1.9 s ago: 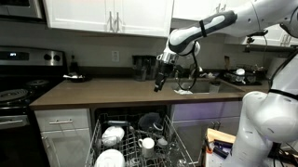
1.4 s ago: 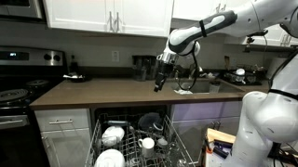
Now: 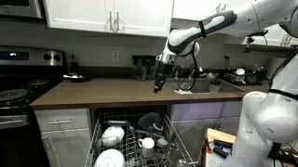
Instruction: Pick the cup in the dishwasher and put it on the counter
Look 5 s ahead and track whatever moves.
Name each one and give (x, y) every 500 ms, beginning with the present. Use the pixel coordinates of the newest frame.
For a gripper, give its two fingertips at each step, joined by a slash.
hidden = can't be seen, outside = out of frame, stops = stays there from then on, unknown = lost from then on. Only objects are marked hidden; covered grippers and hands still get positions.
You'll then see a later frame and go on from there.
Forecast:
gripper: (159, 91)/(155, 93) (153, 99)/(150, 103) (151, 106)/(147, 112) (152, 114)/(147, 120) (154, 123)/(149, 130) (151, 128)/(146, 136) (149, 129)/(145, 137) (148, 133)/(144, 141) (145, 135)/(139, 144) (142, 138)/(138, 144) (141, 139)/(139, 141)

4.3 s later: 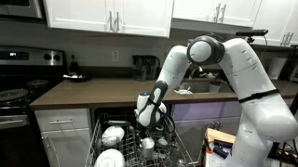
gripper: (143, 137)/(138, 144) (141, 139)/(139, 142) (141, 139)/(139, 141) (141, 139)/(139, 141) (141, 139)/(140, 141) (142, 138)/(140, 140) (143, 129)/(139, 134) (145, 127)/(139, 136) (147, 132)/(141, 140) (146, 137)/(143, 143) (146, 135)/(140, 143)

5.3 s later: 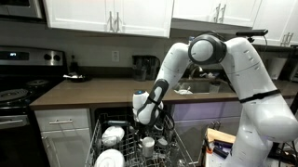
gripper: (144, 135)/(139, 143) (142, 138)/(139, 143) (142, 139)/(140, 142) (140, 140)/(140, 140) (141, 139)/(138, 143) (141, 140)/(140, 142) (142, 140)/(141, 142) (141, 140)/(140, 142) (142, 140)/(141, 141) (144, 138)/(143, 139) (145, 136)/(144, 138)

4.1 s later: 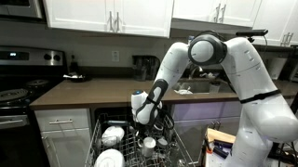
white mug: (148, 147) (149, 145) (149, 143) (148, 142) (145, 140) (144, 140) (144, 139) (143, 137) (142, 137) (141, 137) (138, 135)
gripper: (142, 139)/(141, 141) (144, 137)/(143, 139) (145, 136)/(144, 138) (146, 134)/(145, 136) (145, 132)/(144, 134) (145, 132)/(144, 134) (144, 132)/(144, 133) (144, 129)/(143, 131) (139, 129)/(138, 131) (139, 130)/(138, 132) (140, 127)/(139, 129)

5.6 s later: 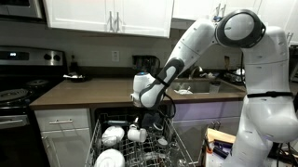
white mug: (137, 135) (133, 138) stops
gripper: (140, 128)/(139, 129) (138, 130)/(137, 133) (139, 127)/(135, 134) (142, 123)/(137, 132) (139, 124)/(134, 133) (136, 127)/(132, 137) (133, 127)/(129, 137) (131, 128)/(128, 136) (130, 128)/(126, 137) (130, 132)/(127, 138) (128, 133)/(127, 135)

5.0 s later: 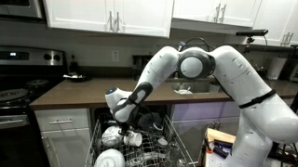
gripper: (128, 133)/(127, 135) (128, 133)/(127, 135) (129, 132)/(128, 134) (133, 130)/(132, 132) (134, 128)/(133, 131) (135, 126)/(134, 128) (137, 124)/(135, 129) (138, 123)/(133, 133) (137, 128)/(133, 136) (136, 131)/(134, 133) (136, 130)/(135, 132)

